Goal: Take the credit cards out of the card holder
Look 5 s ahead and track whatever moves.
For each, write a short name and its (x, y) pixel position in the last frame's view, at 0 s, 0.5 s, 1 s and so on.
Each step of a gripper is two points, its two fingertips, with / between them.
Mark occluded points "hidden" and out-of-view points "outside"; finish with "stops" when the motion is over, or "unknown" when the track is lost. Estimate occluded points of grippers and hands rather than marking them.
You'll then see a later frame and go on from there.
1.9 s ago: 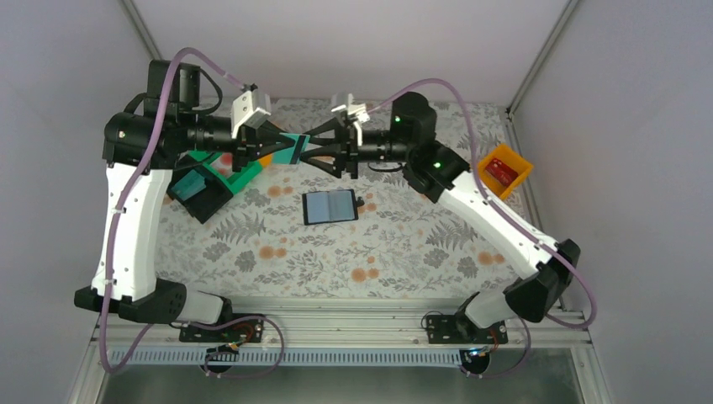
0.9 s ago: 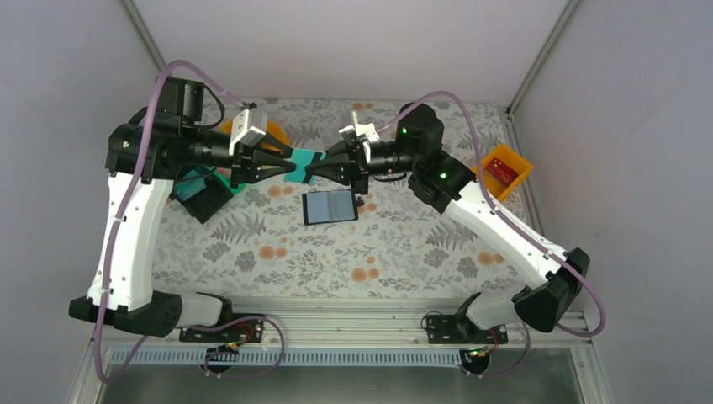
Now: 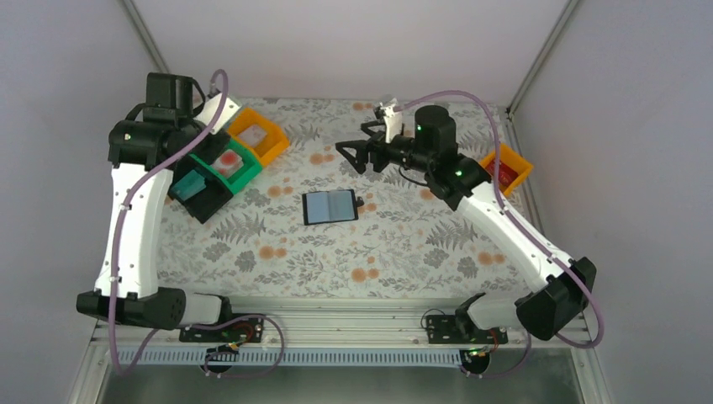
robot's left gripper: (219, 132)/(219, 132) (177, 155)/(177, 155) (183, 157)/(183, 157) (184, 172)/(184, 172) (183, 178)/(183, 178) (182, 174)/(182, 174) (179, 170)/(191, 183) (185, 141)/(203, 155) (261, 157)/(281, 169) (261, 181)/(288, 188) (263, 187)/(289, 192)
robot's right gripper: (337, 144)/(361, 126) (365, 148)/(394, 136) (372, 150)/(401, 136) (375, 149)/(403, 136) (375, 150)/(402, 137) (372, 153)/(398, 140) (370, 157)/(395, 143) (369, 156)/(391, 147) (333, 191)/(352, 188) (320, 202)/(350, 193) (326, 202)/(350, 197)

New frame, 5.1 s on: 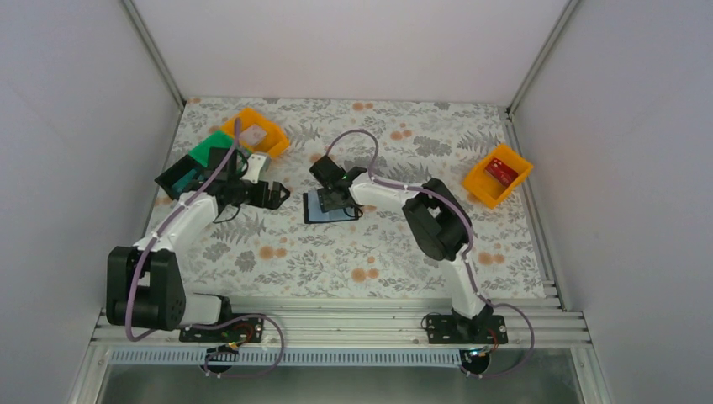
black card holder with blue sleeves: (331, 206) (332, 207) (333, 208) (333, 207) (331, 190) (337, 155) (337, 148) (335, 151) (334, 147) (334, 114) (319, 125)
robot's left gripper: (263, 187)/(290, 193) (287, 215)/(307, 213) (310, 209)/(325, 208) (320, 214)/(321, 214) (316, 193)/(317, 194) (318, 155)/(319, 156) (312, 149)/(312, 151) (312, 152)/(312, 154) (312, 153)/(312, 154) (302, 123)/(316, 157) (304, 117)/(327, 147)
robot's right gripper: (327, 202)/(349, 197) (333, 197)/(348, 196) (330, 197)/(346, 197) (326, 205)/(341, 204) (358, 162)/(380, 159) (368, 166)/(385, 147) (367, 150)/(377, 125) (359, 157)/(365, 136) (335, 155)/(337, 145) (338, 121)/(340, 120) (321, 131)/(324, 130)

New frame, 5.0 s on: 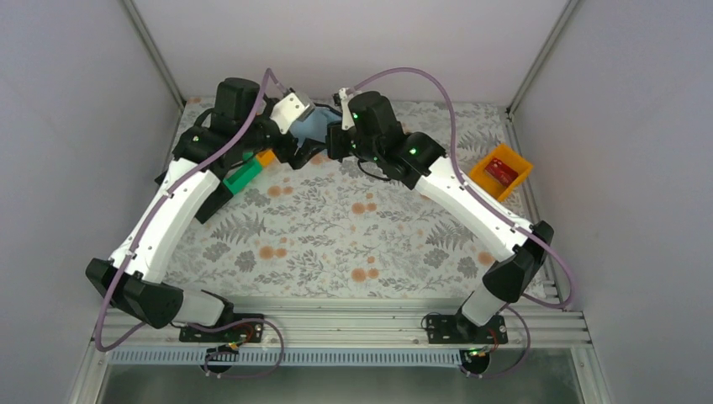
robot's left gripper: (302, 116)/(326, 145) (264, 109)/(292, 133) (287, 119)/(306, 151) (307, 103)/(332, 131) (305, 105)/(323, 124) (314, 131)/(315, 132) (310, 138)/(310, 139) (309, 137)/(310, 138) (310, 137)/(310, 138) (311, 140)/(311, 141) (305, 122)/(318, 152)
robot's right gripper: (320, 131)/(323, 130) (322, 129)/(325, 128) (327, 123)/(330, 122) (326, 113)/(329, 113) (323, 116)/(326, 115) (321, 129)/(328, 124) (343, 151)/(359, 126) (339, 148)/(353, 127) (324, 148)/(335, 127) (315, 141)/(323, 128) (324, 135)/(326, 134)

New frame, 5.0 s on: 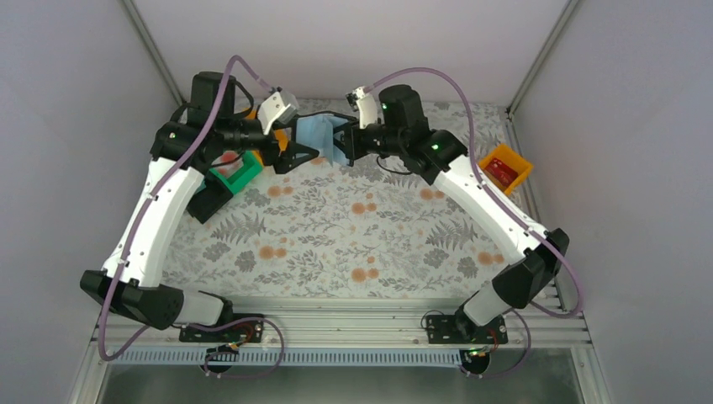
black card holder with blue sleeves: (323, 136) (314, 132) (309, 135) (310, 151) (311, 158) (310, 148) (310, 153) (312, 159) (316, 162) (320, 162) (325, 162)
teal credit card: hidden hidden (303, 141) (300, 156) (296, 163) (295, 155) (297, 160) (299, 168) (306, 169) (313, 169) (319, 169)
robot's left gripper: (304, 121)/(318, 152) (303, 120)/(323, 145) (296, 130)/(311, 144) (302, 146)/(303, 166) (302, 165)/(302, 166) (299, 150)/(300, 151) (302, 160)/(303, 161) (304, 167)/(304, 168) stops
robot's right gripper: (326, 135)/(328, 134) (321, 131)/(324, 130) (317, 135)/(320, 134) (314, 149)/(316, 147) (324, 160)/(328, 152) (333, 160)/(337, 147) (313, 168)/(315, 161) (312, 167)/(312, 166) (323, 166)/(323, 165) (328, 166)/(328, 166) (334, 166)/(334, 166)

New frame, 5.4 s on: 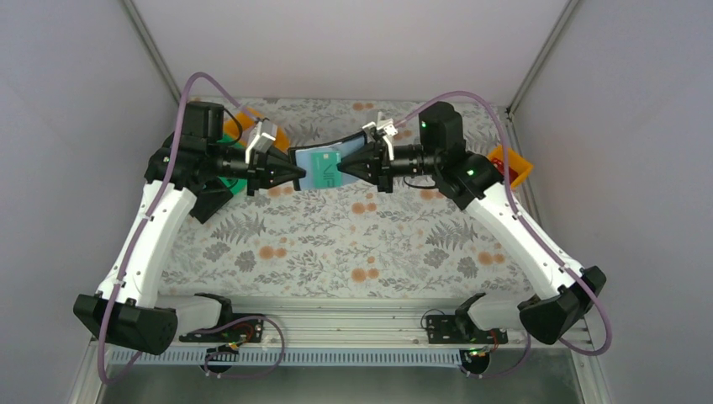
black card holder with blue sleeves: (329, 162) (328, 159) (335, 196) (340, 215) (343, 228) stops
teal credit card: (325, 170) (349, 160) (373, 147) (366, 154) (350, 164) (324, 177) (299, 189) (281, 193) (273, 192) hidden hidden
robot's left gripper: (305, 170)/(305, 171) (305, 171)/(305, 171) (321, 198)/(321, 198) (328, 222)/(332, 226) (296, 150)/(308, 171) (259, 129)/(271, 178) (273, 182)/(270, 188) (276, 194)/(275, 196) (250, 176)/(250, 176) (199, 168)/(199, 168) (184, 178)/(184, 178)
robot's right gripper: (338, 165)/(339, 164) (359, 157)/(360, 156) (383, 147)/(383, 146) (377, 150)/(377, 150) (359, 160)/(359, 160) (332, 173)/(332, 173) (307, 186)/(307, 186) (289, 190)/(289, 190) (304, 174)/(326, 161) (350, 148)/(380, 139) (366, 149)/(396, 140)

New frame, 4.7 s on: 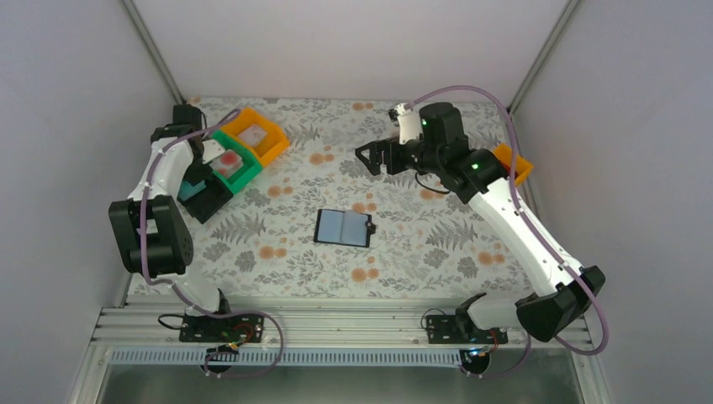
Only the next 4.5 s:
robot's left gripper: (188, 173)/(188, 173) (186, 179)/(186, 179) (183, 176)/(186, 178) (175, 159)/(190, 172) (231, 117)/(251, 138) (290, 192)/(307, 202) (299, 223)/(317, 222) (311, 220)/(323, 217) stops
robot's right gripper: (357, 150)/(387, 142) (371, 148)/(400, 139) (370, 151)/(396, 143) (370, 152)/(396, 144) (368, 208)/(384, 209) (350, 231)/(365, 233) (351, 231)/(365, 233) (331, 224)/(340, 225) (327, 221)/(339, 221) (343, 225)/(361, 226)

